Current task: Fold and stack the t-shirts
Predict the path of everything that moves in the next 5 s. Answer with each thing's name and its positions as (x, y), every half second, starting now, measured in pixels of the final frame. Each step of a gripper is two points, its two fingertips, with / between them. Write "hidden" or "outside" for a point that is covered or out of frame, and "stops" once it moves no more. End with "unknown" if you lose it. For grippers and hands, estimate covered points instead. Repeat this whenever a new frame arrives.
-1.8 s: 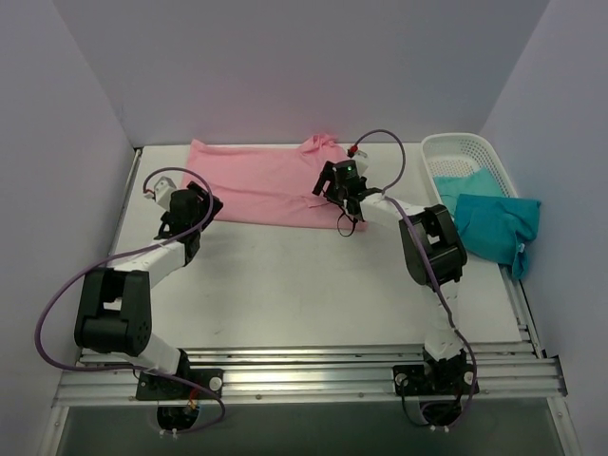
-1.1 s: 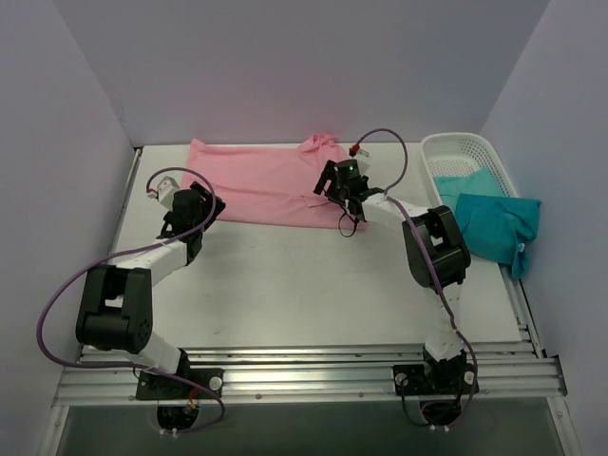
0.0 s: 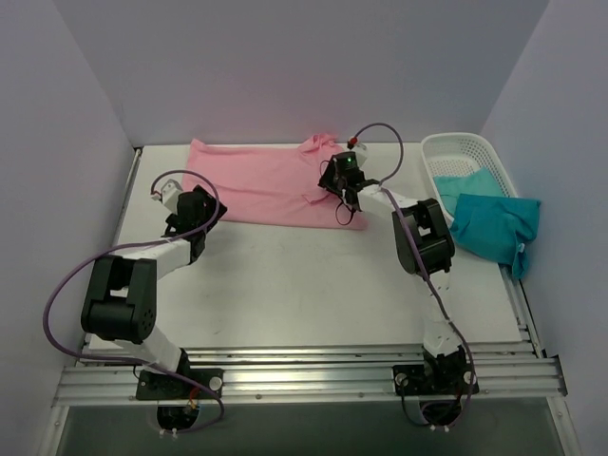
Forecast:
robot's left gripper: (202, 222)/(220, 202) (203, 223)/(221, 204) (202, 216)/(221, 197) (191, 182)/(208, 162) (197, 225)/(213, 203) (185, 236)/(198, 211) (177, 242)/(187, 217) (178, 234)/(187, 209) (178, 217)/(184, 193) (188, 206)/(188, 205) (190, 213)/(190, 213)
robot's right gripper: (321, 180)/(329, 183) (324, 167)/(331, 171) (351, 153)/(359, 159) (347, 127)/(365, 139) (348, 182)/(364, 195) (355, 204)/(373, 218) (351, 217)/(369, 231) (344, 208)/(362, 221) (341, 204)/(358, 217) (348, 213)/(348, 213) (353, 217)/(353, 217)

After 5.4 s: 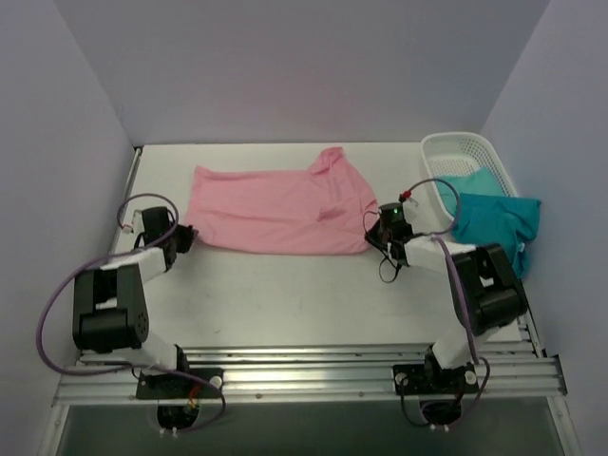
pink t-shirt: (284, 208) (293, 238) (295, 251) stops
robot's left gripper: (196, 231)/(196, 231) (197, 249)/(200, 243) (188, 266)/(201, 240) (191, 226)/(204, 201) (187, 216)/(200, 192) (188, 215)/(200, 191) (188, 213)/(199, 189) (189, 218)/(200, 194) (175, 209)/(183, 185) (179, 217)/(187, 193) (183, 206)/(193, 182)
robot's right gripper: (366, 236)/(366, 236) (380, 236)/(398, 251) (383, 233)/(407, 253) (337, 177)/(360, 193) (321, 169)/(342, 183) (326, 167)/(346, 182) (327, 176)/(334, 181) (329, 182)/(329, 182) (335, 185)/(335, 185) stops

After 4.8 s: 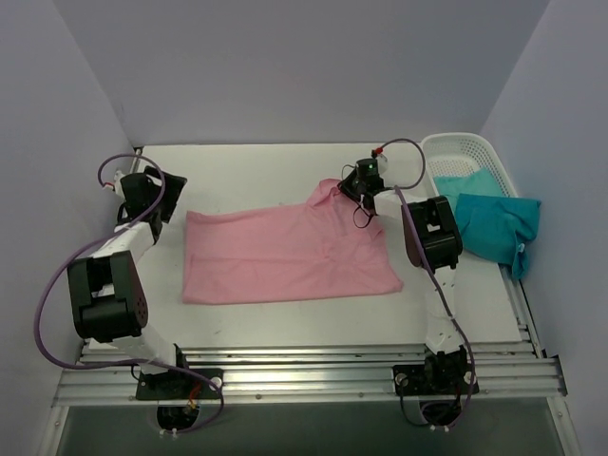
robot's left gripper: (175, 203)/(185, 179) (190, 211)/(201, 188) (197, 214)/(208, 191) (198, 221)/(207, 199) (203, 205)/(204, 200) (205, 199)/(205, 199) (203, 197)/(203, 197) (197, 192)/(197, 192) (189, 211)/(189, 211) (196, 240)/(196, 240) (177, 256)/(188, 231)
robot's right gripper: (339, 186)/(339, 186) (339, 186)/(339, 186) (340, 186)/(340, 186) (343, 185)/(343, 185) (346, 185)/(346, 185) (347, 185)/(347, 185) (351, 187)/(351, 187) (344, 178)/(344, 178) (358, 205)/(358, 205) (346, 257)/(346, 257) (331, 273)/(354, 282)

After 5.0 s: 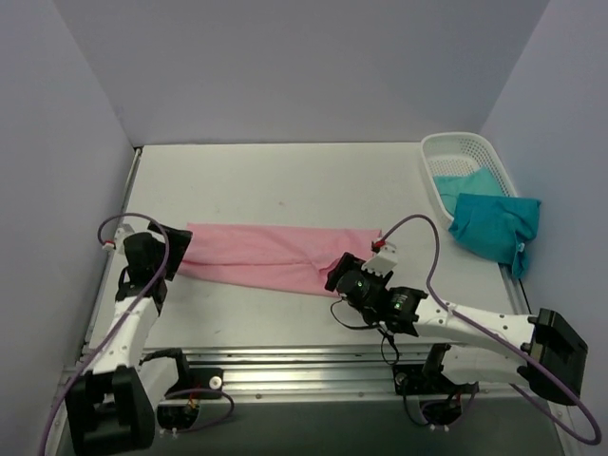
pink t-shirt: (285, 258) (285, 258) (285, 259) (275, 263) (277, 265) (286, 269) (280, 266) (279, 262) (278, 243) (235, 221) (230, 219)
robot's left gripper: (179, 258)/(190, 232) (183, 235)/(194, 212) (183, 230)/(195, 209) (185, 231)/(196, 210) (210, 213)/(226, 197) (320, 213)/(322, 213) (356, 270)/(356, 270) (358, 269)/(358, 269) (349, 209)/(349, 209) (236, 160)/(247, 150) (233, 95)/(251, 82)
robot's right gripper: (331, 274)/(353, 284) (348, 228)/(348, 228) (329, 239)/(329, 239) (320, 275)/(320, 275) (308, 264)/(332, 271) (352, 237)/(381, 251) (378, 240)/(408, 257) (382, 239)/(413, 256) (380, 235)/(412, 251) (365, 236)/(397, 250) (341, 238)/(374, 250)

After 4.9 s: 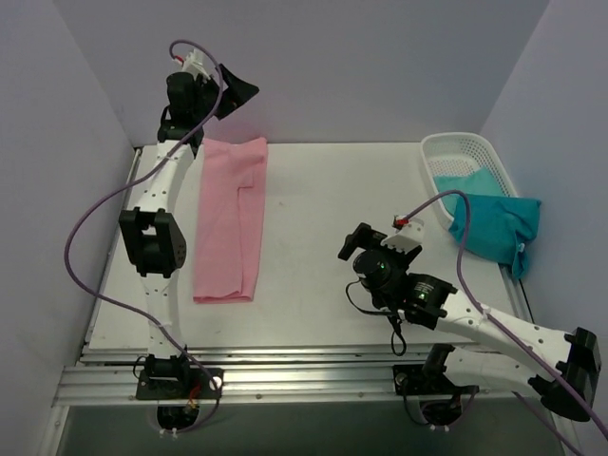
pink t-shirt: (230, 219) (230, 219) (230, 219) (229, 219) (239, 219) (243, 217) (243, 216) (239, 214) (239, 212) (251, 235) (252, 247)
robot's left gripper: (239, 99)/(256, 87) (191, 184)/(214, 168) (182, 248)/(204, 227) (180, 256)/(201, 234) (196, 268)/(219, 247) (220, 306)/(244, 289) (226, 308)/(250, 291) (219, 300)/(242, 282) (238, 279)/(241, 277) (251, 297)/(252, 296) (247, 321)/(248, 321)
robot's right gripper: (348, 238)/(380, 250) (284, 248)/(314, 253) (240, 275)/(267, 276) (235, 290)/(242, 290) (264, 285)/(264, 285) (276, 282)/(276, 282) (274, 281)/(274, 281) (269, 278)/(269, 278) (269, 276)/(269, 276) (281, 297)/(281, 297) (281, 321)/(281, 321)

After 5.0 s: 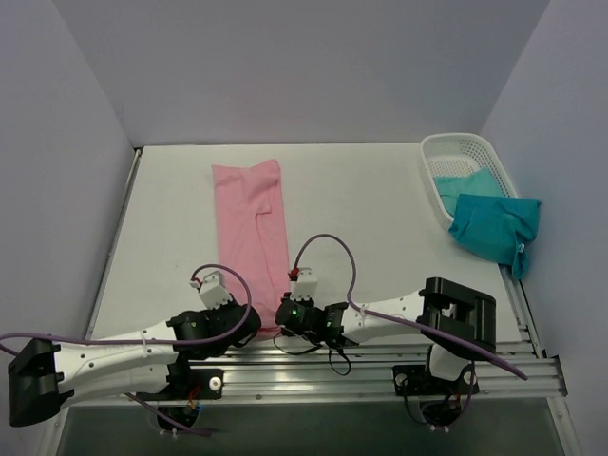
pink t-shirt: (252, 248) (248, 239) (245, 228) (244, 223) (243, 219) (244, 213) stops
robot's left gripper: (247, 317)/(248, 317) (237, 296)/(238, 296) (215, 256)/(217, 254) (230, 238)/(232, 237) (232, 222)/(233, 221) (226, 207)/(247, 190) (216, 178)/(234, 159) (200, 228)/(218, 207) (192, 261)/(210, 238) (196, 264)/(212, 241) (203, 254)/(211, 241)
robot's right gripper: (281, 319)/(281, 319) (264, 281)/(264, 281) (251, 249)/(251, 249) (260, 238)/(260, 238) (261, 225)/(267, 226) (268, 201)/(289, 206) (272, 191)/(294, 196) (294, 230)/(315, 235) (266, 260)/(286, 263) (252, 256)/(271, 259) (261, 254)/(264, 254)

